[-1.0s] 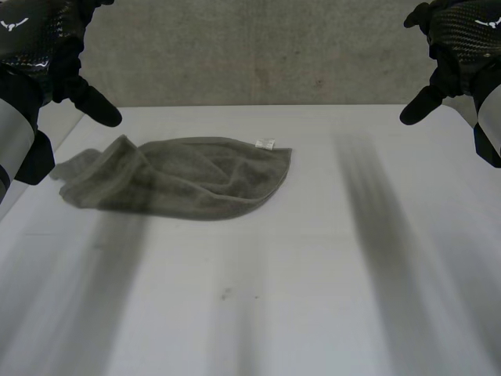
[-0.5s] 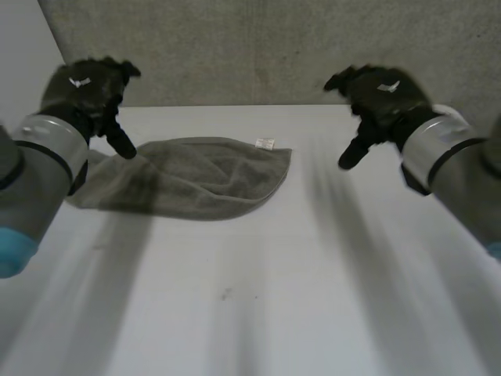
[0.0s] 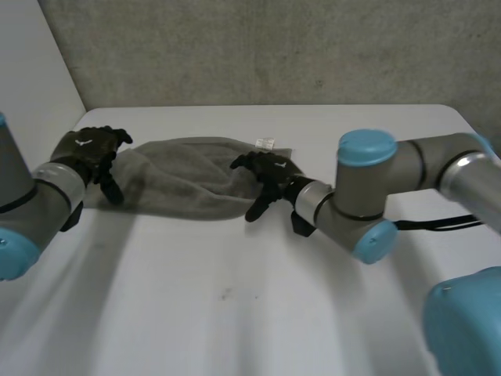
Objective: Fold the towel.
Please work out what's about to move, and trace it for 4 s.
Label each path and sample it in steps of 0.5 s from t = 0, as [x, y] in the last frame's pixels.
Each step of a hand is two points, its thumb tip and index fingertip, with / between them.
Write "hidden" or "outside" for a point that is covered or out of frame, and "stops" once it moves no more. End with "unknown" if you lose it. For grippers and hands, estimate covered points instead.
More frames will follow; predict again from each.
gray towel: [174, 178] [174, 178] [174, 178] [177, 180] [180, 182] [184, 184] [240, 233] [261, 215] [270, 168]
left hand: [119, 202]/[131, 142] [104, 201]/[115, 125] [107, 199]/[118, 124] [111, 200]/[122, 125] [115, 202]/[127, 127] [118, 204]/[132, 129] [165, 232]/[192, 175] [205, 199]/[231, 160] [206, 109]/[219, 70]
right hand: [248, 219]/[231, 167] [256, 193]/[240, 182] [259, 220]/[245, 193] [264, 225]/[249, 198] [268, 224]/[253, 202] [273, 223]/[258, 206] [333, 314]/[301, 283] [355, 269]/[326, 239] [364, 164]/[344, 139]

